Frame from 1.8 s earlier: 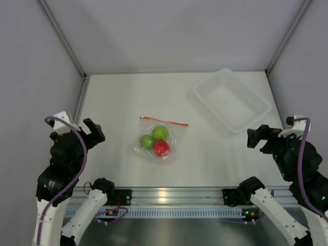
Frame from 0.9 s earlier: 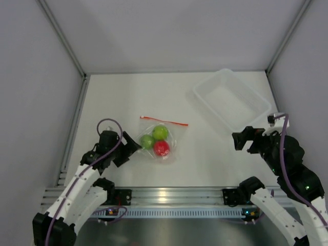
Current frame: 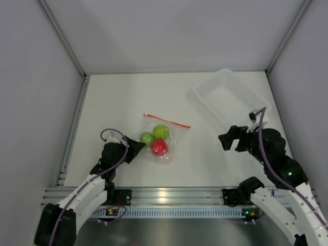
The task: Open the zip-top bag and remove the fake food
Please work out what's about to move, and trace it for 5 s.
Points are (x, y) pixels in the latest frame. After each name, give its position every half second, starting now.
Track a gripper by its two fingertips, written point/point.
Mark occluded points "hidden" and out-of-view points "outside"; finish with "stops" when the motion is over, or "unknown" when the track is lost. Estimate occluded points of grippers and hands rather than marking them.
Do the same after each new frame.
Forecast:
clear zip-top bag with orange zipper: (160, 138) (168, 138) (170, 139) (165, 136) (163, 126) (166, 119) (168, 119) (168, 121) (166, 124) (166, 127) (177, 132)
red fake apple: (160, 148) (165, 148) (171, 149) (170, 146) (170, 139) (173, 133) (174, 133) (173, 137) (169, 140) (167, 142) (178, 150)
light green fake apple: (161, 132) (173, 135) (177, 141) (170, 141) (166, 134) (169, 127) (170, 127) (170, 131) (167, 135) (164, 137) (183, 141)
darker green fake fruit: (147, 139) (158, 134) (164, 133) (159, 129) (156, 121) (159, 114) (159, 113) (159, 116) (157, 121) (158, 123) (180, 121)
robot's left gripper: (138, 152)/(145, 144) (149, 143)/(149, 143) (157, 134)/(157, 134) (159, 129)/(159, 129) (158, 115)/(158, 115) (160, 107)/(160, 107) (165, 106)/(165, 106) (163, 107)/(163, 107) (165, 110)/(165, 110) (169, 107)/(169, 107) (176, 120)/(176, 120)
robot's right gripper: (220, 135)/(238, 133) (213, 135)/(229, 133) (206, 135)/(222, 135) (208, 132)/(219, 135) (189, 144)/(195, 146) (188, 133)/(187, 141) (177, 130)/(174, 141) (173, 127)/(170, 137) (171, 120)/(164, 131) (171, 127)/(166, 133) (192, 124)/(195, 123)

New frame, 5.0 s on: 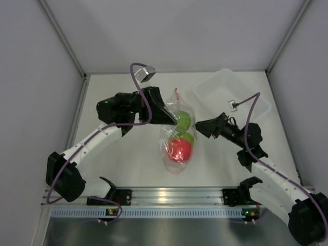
clear zip-top bag with orange zipper: (178, 133) (173, 168) (176, 171) (178, 172) (178, 170) (188, 142) (187, 136) (180, 148) (180, 151) stops
red fake apple: (179, 150) (169, 185) (171, 188) (173, 188) (174, 186) (184, 155) (185, 151) (177, 165) (176, 168) stops
light green fake apple: (184, 141) (180, 179) (184, 181) (185, 181) (185, 176) (190, 145) (192, 140) (190, 154) (190, 157) stops
darker green fake fruit: (181, 120) (184, 158) (188, 160) (191, 160) (190, 157) (199, 128) (181, 142) (164, 160) (162, 162) stops
robot's left gripper: (176, 122)/(176, 122) (175, 155)/(175, 155) (177, 164)/(177, 164) (179, 164)/(179, 164) (177, 164)/(177, 164) (176, 157)/(169, 162) (169, 113)/(163, 124) (167, 103)/(170, 117) (178, 119)/(177, 128) (181, 124)/(181, 127) (182, 127)/(182, 128)
robot's right gripper: (193, 124)/(197, 122) (202, 133)/(204, 126) (202, 133)/(198, 132) (200, 137)/(197, 136) (197, 134)/(197, 134) (197, 118)/(197, 118) (190, 118)/(190, 118) (184, 127)/(184, 127) (184, 130)/(184, 130) stops

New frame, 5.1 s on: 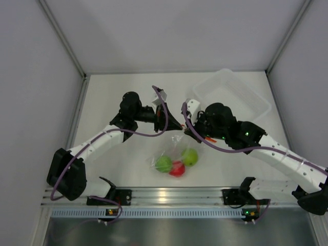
clear zip-top bag with orange zipper: (179, 151) (180, 152) (181, 154) (182, 156) (182, 156) (182, 154) (181, 147) (180, 141) (181, 126) (176, 120) (175, 116)
red fake apple: (177, 168) (177, 169) (176, 170) (176, 171) (176, 171) (177, 169) (177, 159) (175, 157) (180, 138) (175, 137) (177, 132)
light green fake apple: (190, 157) (190, 158) (190, 160) (191, 162) (191, 162) (191, 159) (191, 151) (189, 148) (192, 136) (185, 134) (185, 130)
darker green fake fruit: (163, 164) (163, 165) (163, 165) (163, 165) (163, 165) (164, 164) (165, 156) (163, 152) (169, 130) (163, 127) (166, 122)
robot's left gripper: (183, 128)/(183, 128) (183, 129)/(183, 129) (184, 133)/(184, 133) (184, 134)/(184, 134) (184, 134)/(184, 134) (184, 134)/(184, 134) (185, 129)/(185, 129) (177, 118)/(177, 118) (169, 104)/(169, 104) (165, 94)/(165, 94) (159, 88)/(159, 88)
robot's right gripper: (185, 131)/(185, 131) (185, 135)/(189, 129) (188, 135)/(191, 128) (184, 133)/(185, 130) (184, 133)/(185, 129) (185, 130)/(185, 130) (188, 129)/(188, 128) (194, 123)/(194, 123) (197, 122)/(197, 122) (199, 125)/(199, 124) (202, 133)/(203, 132)

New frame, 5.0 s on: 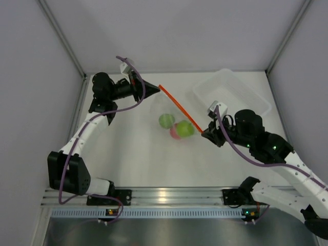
clear zip-top bag with orange zipper: (175, 116) (186, 134) (188, 138) (188, 137) (187, 138) (186, 138) (185, 138) (183, 138) (181, 136) (180, 137) (178, 136)
red fake apple: (177, 132) (195, 155) (196, 157) (195, 157) (195, 157) (194, 158) (193, 158) (192, 158) (190, 158) (189, 158) (187, 157)
light green fake apple: (185, 129) (198, 145) (194, 143) (192, 142) (192, 142) (192, 142) (191, 142) (190, 143) (188, 142) (187, 142) (184, 142)
darker green fake fruit: (167, 121) (182, 146) (182, 149) (181, 148) (181, 148) (181, 149) (180, 149) (179, 148) (177, 148) (176, 148) (174, 147)
robot's left gripper: (159, 88)/(159, 88) (154, 84)/(154, 84) (158, 89)/(164, 97) (163, 105)/(176, 100) (173, 127)/(184, 116) (174, 141)/(185, 128) (165, 135)/(179, 124) (165, 122)/(178, 111) (167, 138)/(178, 131) (169, 133)/(172, 131) (167, 130)/(167, 130)
robot's right gripper: (203, 133)/(203, 132) (208, 139)/(208, 139) (206, 140)/(206, 139) (206, 138)/(206, 138) (204, 139)/(204, 138) (199, 142)/(200, 141) (198, 140)/(199, 140) (197, 142)/(197, 141) (192, 141)/(192, 141) (191, 143)/(192, 142) (189, 144)/(190, 143)

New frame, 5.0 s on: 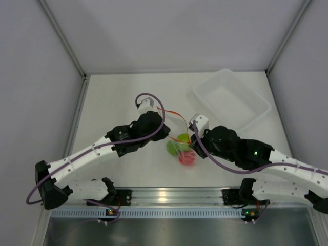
clear zip-top bag with orange zipper: (178, 136) (176, 128) (179, 128) (180, 128) (185, 126) (186, 126) (187, 127) (186, 127) (188, 126) (190, 123) (195, 125)
red fake apple: (187, 157) (174, 148) (173, 148) (174, 147) (175, 145) (175, 144) (174, 144) (174, 145) (178, 145) (181, 141) (189, 143)
light green fake apple: (184, 142) (177, 132) (179, 133) (182, 133) (186, 132) (187, 132) (187, 133) (186, 133) (188, 132) (191, 129) (197, 128)
darker green fake fruit: (174, 147) (171, 132) (173, 131) (174, 130) (176, 128) (177, 128) (178, 127) (177, 127) (178, 126) (182, 123) (188, 126)
robot's left gripper: (168, 129)/(168, 129) (170, 115)/(170, 115) (175, 116)/(175, 116) (178, 116)/(178, 116) (166, 109)/(166, 109) (174, 114)/(174, 114) (178, 117)/(178, 117) (178, 113)/(178, 113) (183, 114)/(183, 114) (187, 109)/(187, 109) (190, 110)/(190, 110)
robot's right gripper: (189, 144)/(191, 143) (193, 137)/(202, 131) (199, 119)/(209, 119) (192, 118)/(198, 118) (209, 119)/(209, 119) (209, 120)/(213, 120) (198, 105)/(201, 105) (189, 116)/(192, 116) (184, 109)/(185, 109) (190, 114)/(191, 114) (203, 115)/(204, 115)

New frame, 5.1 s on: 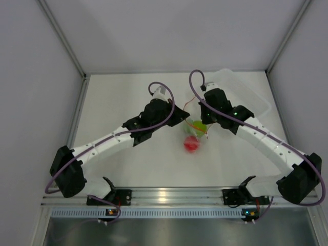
clear zip-top bag with orange zipper: (197, 126) (195, 128) (192, 129) (190, 128) (187, 126) (186, 124) (184, 122) (182, 120) (179, 119) (180, 123) (180, 126)
red fake apple: (191, 143) (191, 143) (189, 143) (186, 142) (184, 140) (181, 138) (179, 136) (179, 135) (179, 135) (181, 139) (182, 142)
light green fake apple: (198, 128) (197, 129) (195, 130) (194, 130) (190, 127) (188, 124) (187, 123) (185, 121) (181, 120) (183, 125) (185, 129)
darker green fake fruit: (190, 127) (187, 125) (184, 124) (181, 123) (175, 121) (172, 120) (170, 120) (169, 121) (167, 124) (168, 126) (169, 128)
robot's left gripper: (189, 114)/(189, 114) (184, 119)/(184, 119) (181, 126)/(181, 126) (180, 129)/(180, 129) (178, 130)/(178, 130) (180, 129)/(180, 129) (181, 124)/(181, 124) (181, 120)/(181, 120) (179, 118)/(179, 118) (176, 122)/(176, 122) (176, 124)/(176, 124)
robot's right gripper: (201, 117)/(202, 117) (193, 126)/(194, 126) (192, 127)/(199, 124) (191, 131)/(200, 127) (185, 129)/(197, 124) (181, 126)/(192, 123) (179, 123)/(190, 121) (174, 112)/(186, 111) (172, 118)/(184, 115) (172, 121)/(184, 118) (176, 128)/(189, 124)

